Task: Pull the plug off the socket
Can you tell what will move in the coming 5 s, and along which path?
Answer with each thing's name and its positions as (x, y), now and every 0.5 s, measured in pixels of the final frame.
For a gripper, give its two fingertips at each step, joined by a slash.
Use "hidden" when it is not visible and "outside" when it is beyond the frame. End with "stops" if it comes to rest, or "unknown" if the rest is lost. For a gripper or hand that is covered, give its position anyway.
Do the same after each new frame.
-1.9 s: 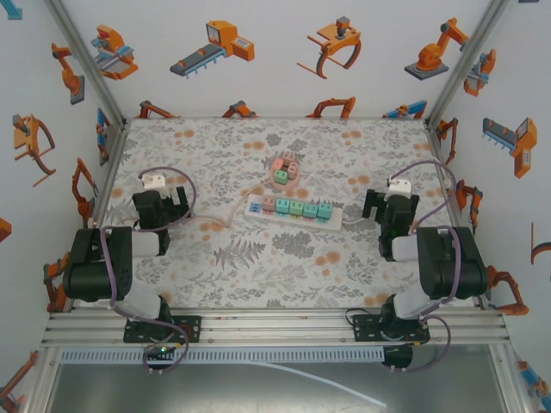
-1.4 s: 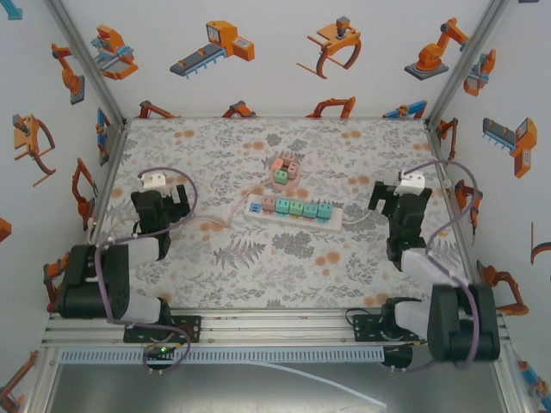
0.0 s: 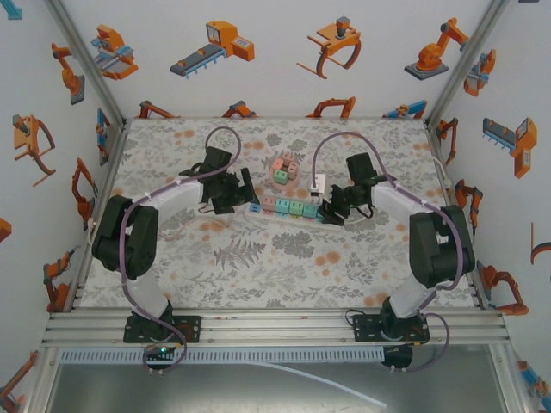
teal cube plug: (325, 212) (325, 212) (325, 211) (324, 204) (321, 187) (334, 171) (339, 204) (335, 235) (332, 243) stops
robot's left gripper: (234, 199)/(255, 191) (239, 198)/(254, 193) (242, 199)/(255, 194) (242, 199)/(255, 194) (234, 199)/(249, 194) (232, 168)/(251, 167) (247, 183)/(256, 210) (267, 213)/(267, 248) (273, 215)/(274, 250) (266, 204)/(274, 238) (247, 181)/(268, 208)
robot's right gripper: (313, 215)/(316, 201) (312, 212)/(313, 202) (311, 213)/(312, 204) (311, 208)/(312, 199) (309, 189)/(311, 179) (335, 150)/(344, 148) (349, 189)/(355, 193) (342, 220)/(348, 224) (334, 229)/(339, 234) (334, 230)/(344, 237) (345, 193)/(362, 191)

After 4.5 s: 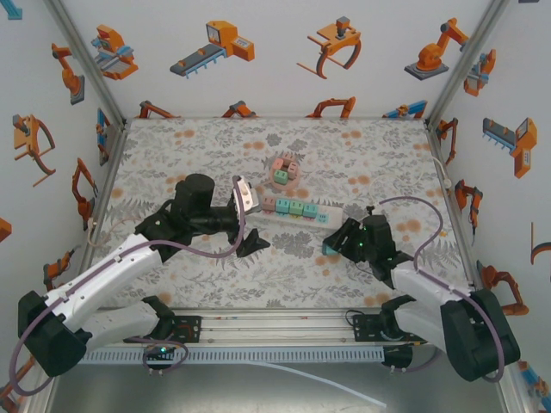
teal cube plug: (310, 210) (310, 210) (310, 210) (310, 210) (310, 210) (310, 210) (309, 209) (308, 208) (305, 202) (311, 194) (319, 187)
robot's left gripper: (267, 205)/(274, 238) (248, 181)/(268, 209) (212, 170)/(244, 176) (214, 182)/(239, 173) (233, 198)/(250, 190) (240, 200)/(255, 195) (241, 202)/(255, 198) (240, 201)/(255, 196) (238, 201)/(253, 196) (232, 200)/(251, 194) (234, 181)/(255, 182)
robot's right gripper: (334, 230)/(344, 237) (345, 193)/(362, 192) (325, 192)/(339, 174) (305, 206)/(311, 185) (300, 213)/(305, 195) (299, 210)/(302, 199) (298, 209)/(299, 201) (297, 208)/(299, 200) (294, 200)/(296, 191) (296, 176)/(302, 169) (325, 166)/(331, 165)

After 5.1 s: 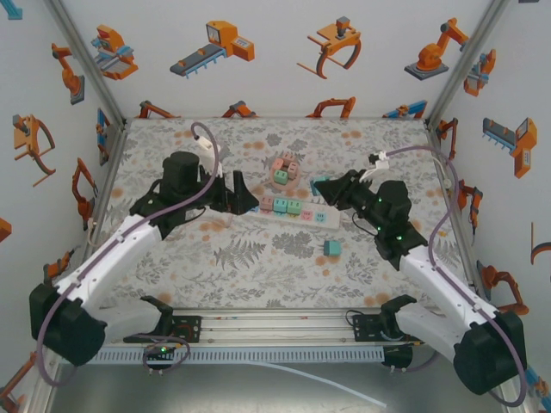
teal cube plug: (320, 185) (313, 212) (306, 238) (307, 244) stops
robot's left gripper: (236, 182)/(256, 188) (251, 213)/(256, 247) (257, 224)/(257, 259) (257, 225)/(257, 260) (255, 223)/(257, 257) (252, 209)/(261, 241) (243, 185)/(264, 208) (218, 172)/(243, 168) (224, 193)/(248, 185) (233, 200)/(250, 195) (238, 204)/(251, 200)
robot's right gripper: (326, 171)/(332, 171) (318, 206)/(324, 208) (303, 226)/(310, 227) (303, 228)/(312, 230) (310, 222)/(321, 223) (311, 182)/(323, 178) (296, 175)/(314, 158) (283, 179)/(300, 161) (281, 197)/(294, 183) (283, 211)/(289, 199) (282, 208)/(286, 200)

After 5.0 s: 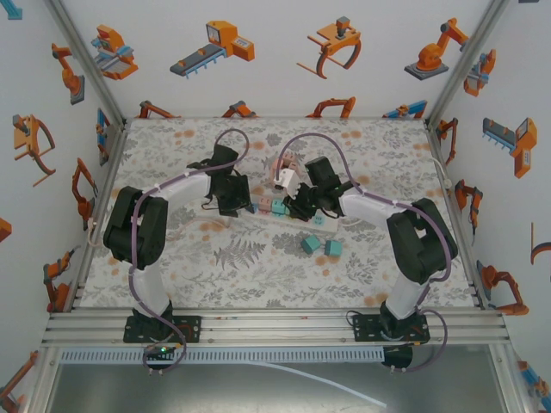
green cube plug: (292, 209) (291, 210) (290, 204) (291, 183) (292, 173) (290, 201) (283, 230) (282, 237) (284, 239) stops
robot's left gripper: (238, 204)/(251, 200) (239, 204)/(250, 201) (237, 203)/(249, 200) (234, 198)/(248, 194) (231, 173)/(248, 173) (231, 198)/(243, 222) (232, 214)/(239, 251) (233, 214)/(240, 250) (233, 210)/(241, 245) (230, 202)/(242, 236) (219, 180)/(244, 203)
robot's right gripper: (282, 208)/(286, 200) (282, 210)/(285, 202) (281, 203)/(285, 194) (280, 181)/(286, 172) (291, 163)/(299, 157) (288, 189)/(294, 185) (277, 225)/(283, 223) (274, 234)/(280, 232) (278, 232)/(289, 228) (282, 212)/(293, 206) (285, 209)/(297, 192)

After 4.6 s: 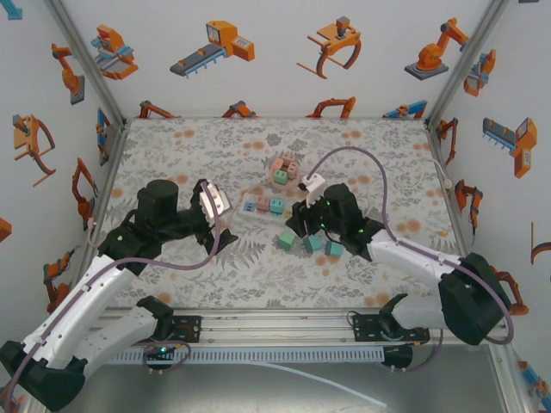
teal cube plug: (276, 206) (276, 206) (276, 206) (276, 206) (276, 206) (277, 205) (279, 199) (280, 194) (282, 188) (283, 182) (278, 197)
robot's left gripper: (229, 198)/(243, 231) (217, 181)/(243, 198) (204, 184)/(232, 182) (211, 189)/(238, 182) (228, 198)/(244, 193) (232, 201)/(245, 197) (233, 202)/(246, 197) (234, 201)/(247, 197) (232, 202)/(247, 197) (221, 177)/(243, 172) (211, 188)/(231, 204)
robot's right gripper: (285, 210)/(296, 203) (283, 207)/(295, 190) (264, 187)/(278, 170) (266, 202)/(277, 189) (263, 202)/(269, 192) (262, 204)/(266, 196) (264, 204)/(268, 196) (268, 200)/(271, 191) (271, 183)/(275, 174) (279, 160)/(286, 155) (278, 187)/(283, 184)

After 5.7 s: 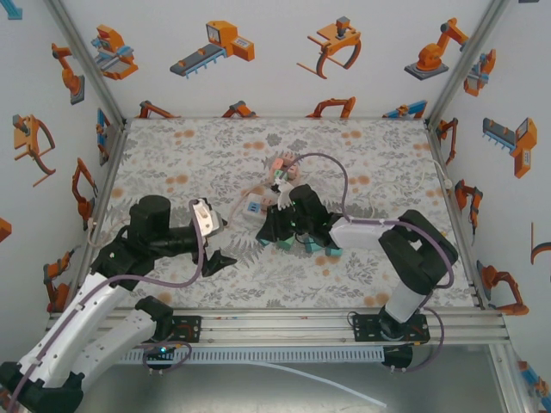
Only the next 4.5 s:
robot's left gripper: (231, 219)/(239, 254) (231, 218)/(241, 252) (230, 213)/(242, 246) (223, 199)/(244, 223) (203, 186)/(232, 187) (212, 186)/(235, 178) (221, 193)/(242, 182) (232, 199)/(247, 191) (239, 200)/(248, 196) (238, 200)/(248, 196)
robot's right gripper: (257, 222)/(264, 219) (259, 223)/(266, 221) (261, 222)/(271, 219) (269, 211)/(281, 205) (276, 197)/(290, 186) (261, 190)/(276, 176) (253, 197)/(267, 183) (254, 203)/(262, 194) stops

